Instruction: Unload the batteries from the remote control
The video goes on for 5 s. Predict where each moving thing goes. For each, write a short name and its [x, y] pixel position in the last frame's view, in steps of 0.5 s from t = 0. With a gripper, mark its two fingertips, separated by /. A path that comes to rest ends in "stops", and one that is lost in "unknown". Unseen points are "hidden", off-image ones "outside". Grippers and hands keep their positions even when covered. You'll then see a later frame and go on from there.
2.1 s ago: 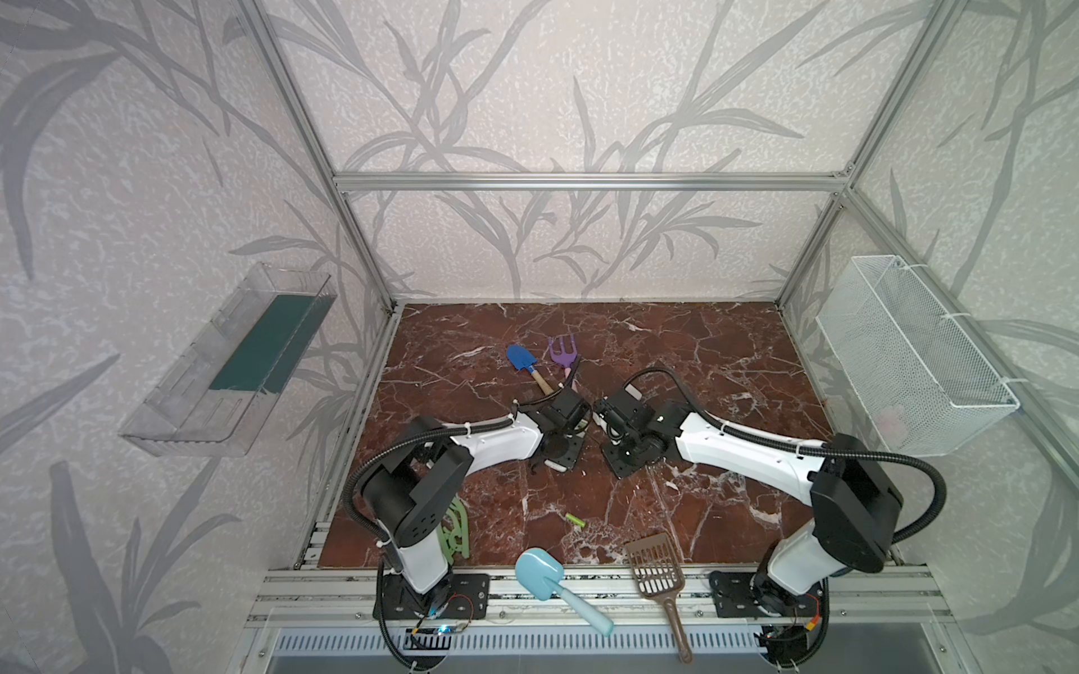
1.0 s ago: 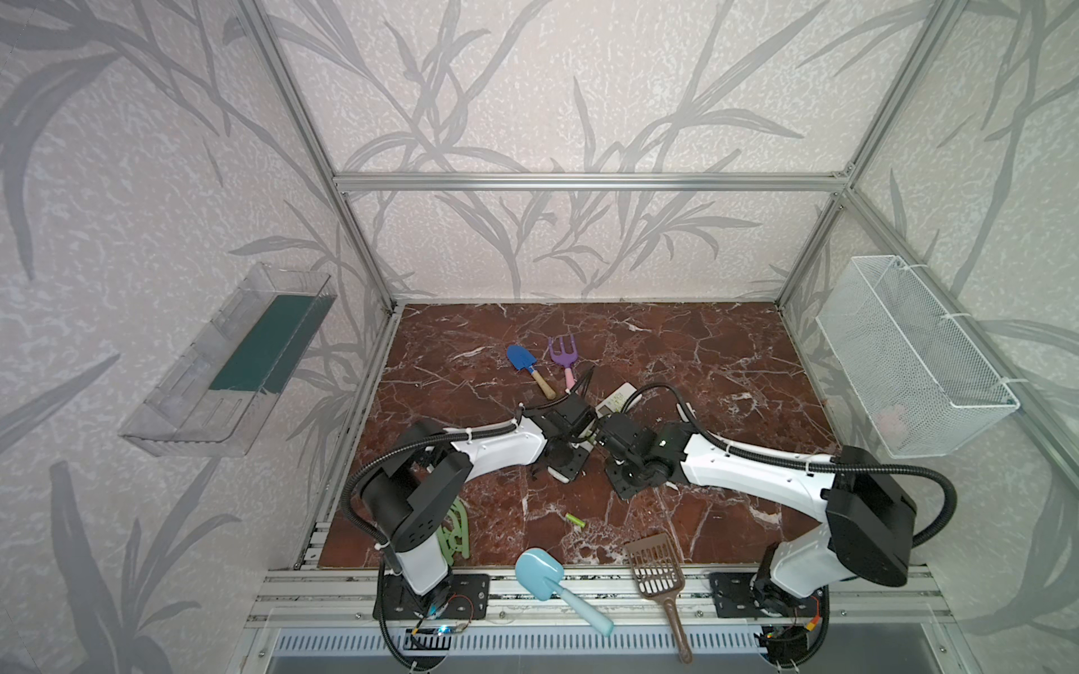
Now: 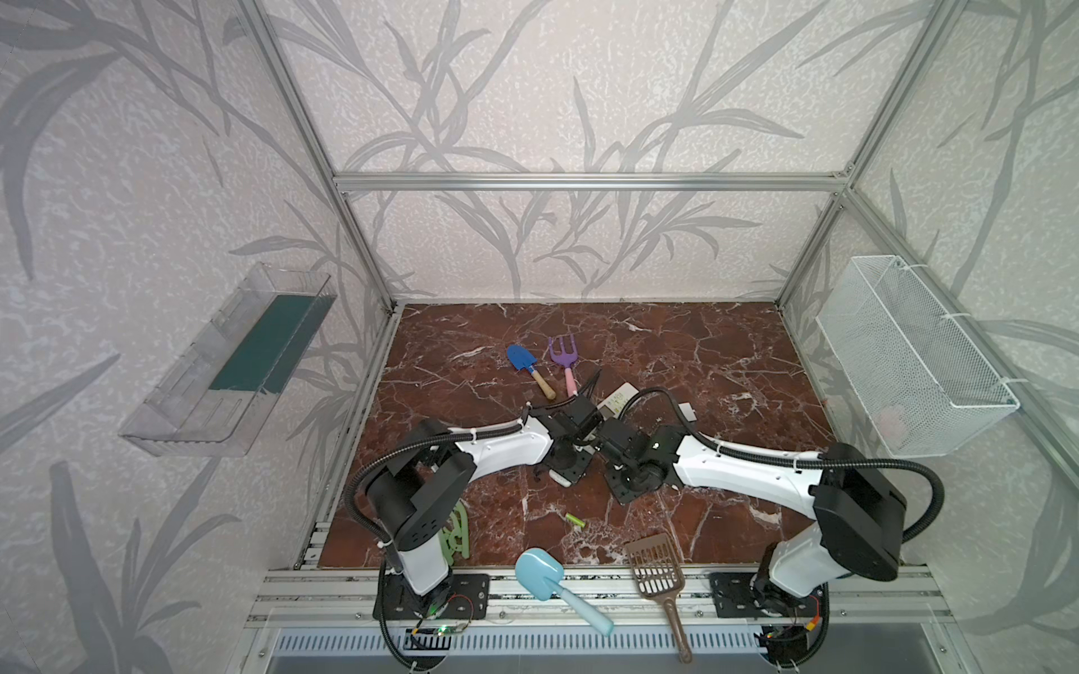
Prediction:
slim white remote control: [573, 462] [572, 465] [571, 467] [565, 463] [548, 442] [538, 430] stops
robot's left gripper: [566, 462]/[583, 474] [565, 465]/[581, 477] [562, 466]/[578, 479] [557, 462]/[574, 474] [542, 446]/[560, 455] [523, 432]/[550, 441] [521, 432]/[558, 445] [544, 410]/[581, 425] [579, 390]/[612, 410] [600, 398]/[628, 421] [604, 399]/[626, 417]
robot's right gripper: [618, 488]/[627, 483] [623, 487]/[632, 481] [627, 480]/[635, 474] [632, 472]/[641, 467] [668, 475]/[678, 473] [671, 471]/[681, 470] [664, 466]/[674, 465] [658, 467]/[680, 466] [659, 448]/[691, 446] stops

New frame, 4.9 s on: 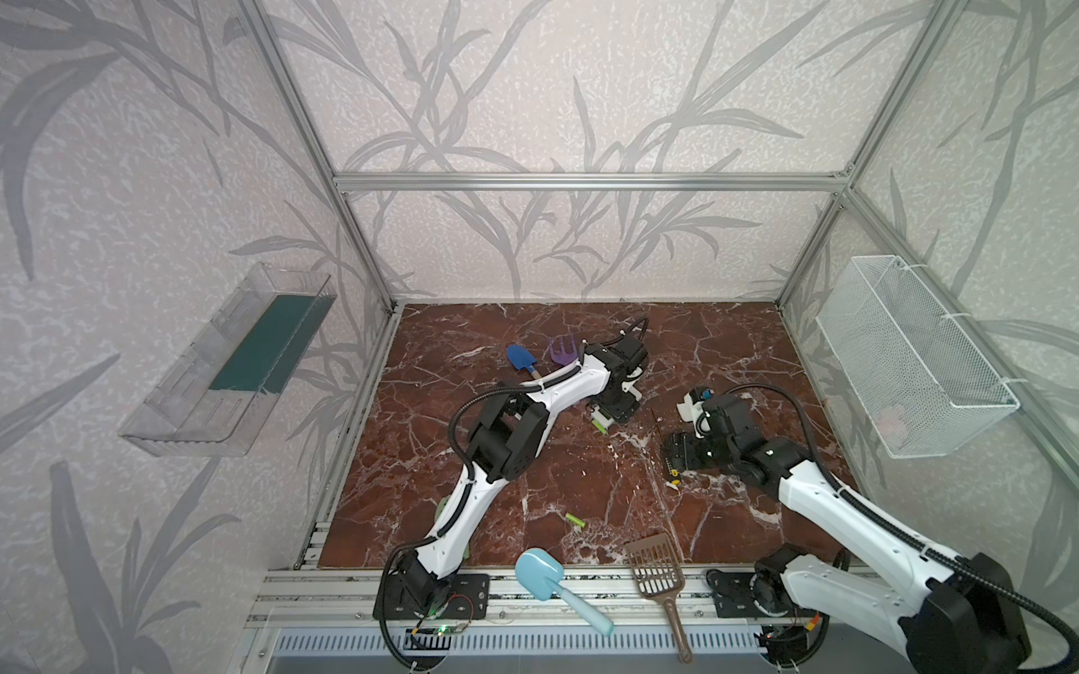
robot's left gripper: [603, 398]/[627, 418] [609, 397]/[623, 409] [613, 390]/[627, 402] [606, 392]/[620, 405] [600, 408]/[615, 424] [605, 404]/[619, 420] [603, 403]/[618, 420] [599, 400]/[617, 420] [559, 373]/[596, 390] [552, 381]/[590, 380] [570, 375]/[596, 357]
robot's right gripper: [665, 446]/[695, 443] [664, 446]/[694, 444] [669, 442]/[697, 444] [659, 408]/[676, 411] [636, 391]/[651, 392] [620, 397]/[632, 397] [620, 390]/[626, 390] [619, 389]/[622, 389] [633, 395]/[637, 391] [619, 403]/[622, 397] [615, 397]/[618, 391]

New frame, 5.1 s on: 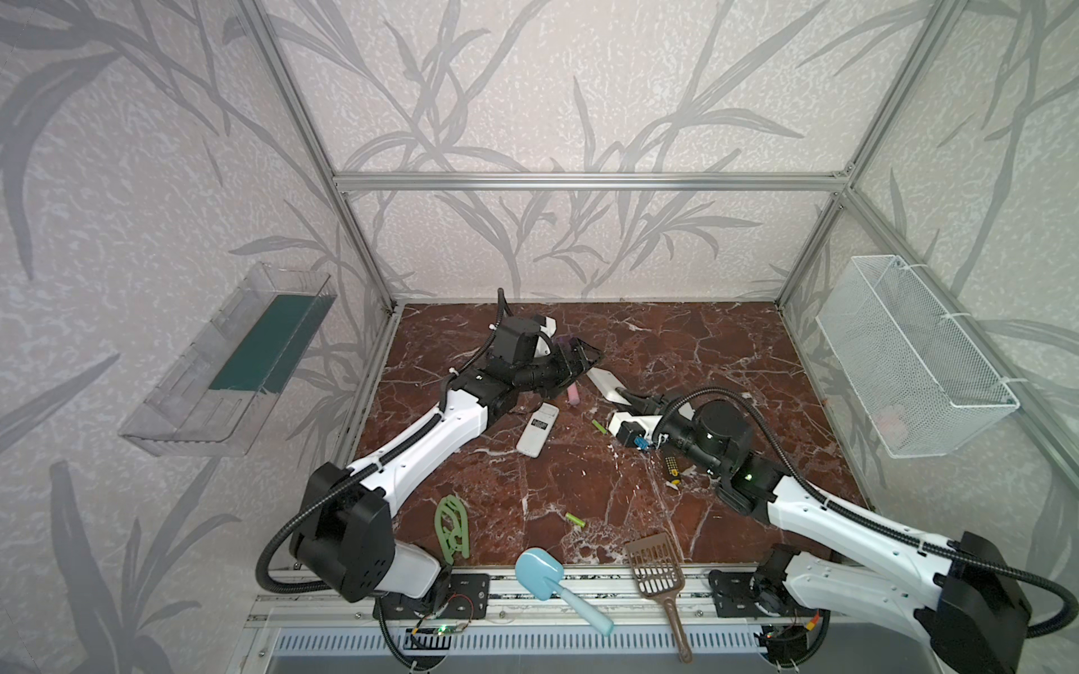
white remote control with display: [610, 389] [609, 386] [605, 382] [602, 380] [600, 379] [597, 380] [583, 382] [566, 391] [558, 384] [566, 377] [577, 374]
white battery cover: [620, 399] [617, 396] [610, 396] [607, 396] [604, 396] [601, 397] [590, 403] [575, 413] [568, 406] [579, 399] [590, 396]
robot's left gripper: [579, 373]/[602, 354] [593, 368]/[608, 349] [601, 364]/[609, 351] [604, 359]/[607, 354] [605, 355]/[607, 351] [603, 356]/[605, 352] [585, 355]/[587, 352] [563, 363]/[566, 360] [549, 350]/[552, 348] [556, 345]/[558, 343] [565, 341]/[566, 339]
robot's right gripper: [614, 397]/[617, 390] [613, 396]/[616, 390] [605, 396]/[608, 390] [601, 400]/[603, 394] [600, 400]/[601, 395] [597, 408]/[602, 394] [603, 430]/[614, 395] [616, 421]/[638, 396] [610, 397]/[625, 394] [596, 388]/[608, 390] [592, 385]/[602, 389]

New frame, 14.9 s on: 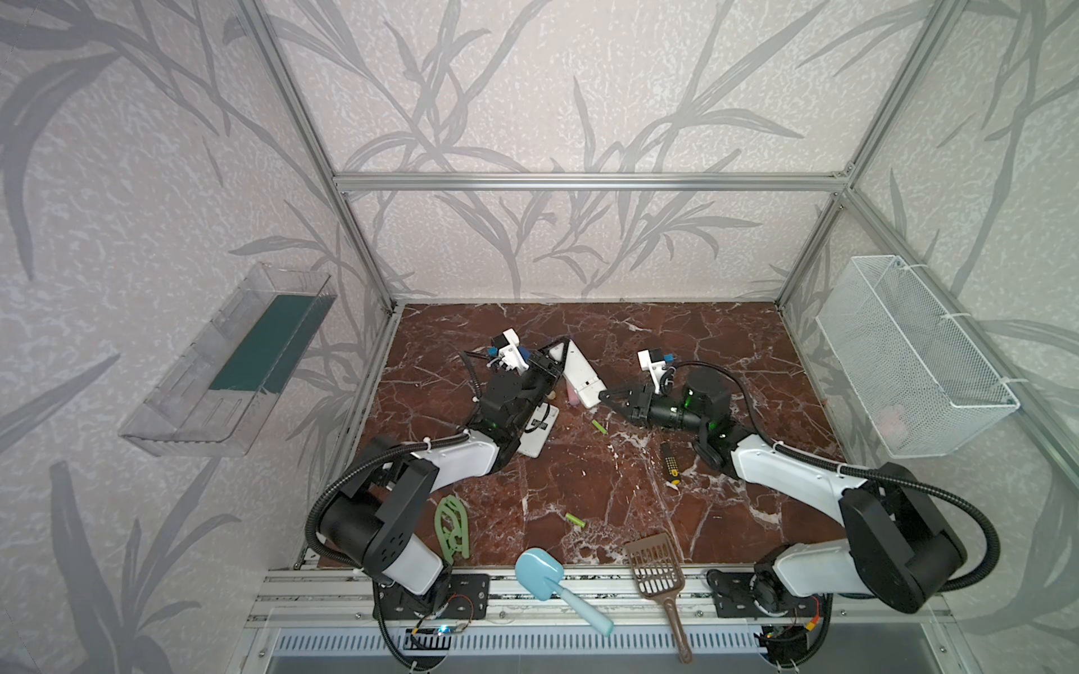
white remote control with display: [582, 374] [580, 374] [578, 373] [578, 373] [575, 374] [573, 377] [571, 387] [571, 392] [576, 397] stops
white battery cover: [593, 398] [592, 398] [591, 396] [593, 398] [601, 408] [622, 418] [671, 437] [690, 451] stops
robot's left gripper: [565, 341]/[566, 338] [565, 341]/[566, 339] [563, 341]/[564, 338] [563, 340]/[565, 337] [565, 342]/[566, 340] [561, 346]/[562, 343] [565, 357]/[568, 355] [567, 360]/[569, 358] [570, 362]/[573, 360] [578, 367]/[581, 365] [580, 367]/[583, 366]
robot's right gripper: [601, 394]/[603, 398] [599, 394]/[601, 397] [597, 393]/[599, 395] [599, 393]/[600, 395] [601, 393]/[601, 393] [625, 397]/[625, 397] [682, 411]/[682, 411] [684, 440]/[686, 440] [659, 422]/[681, 421] [601, 411]/[625, 398] [573, 412]/[600, 399]

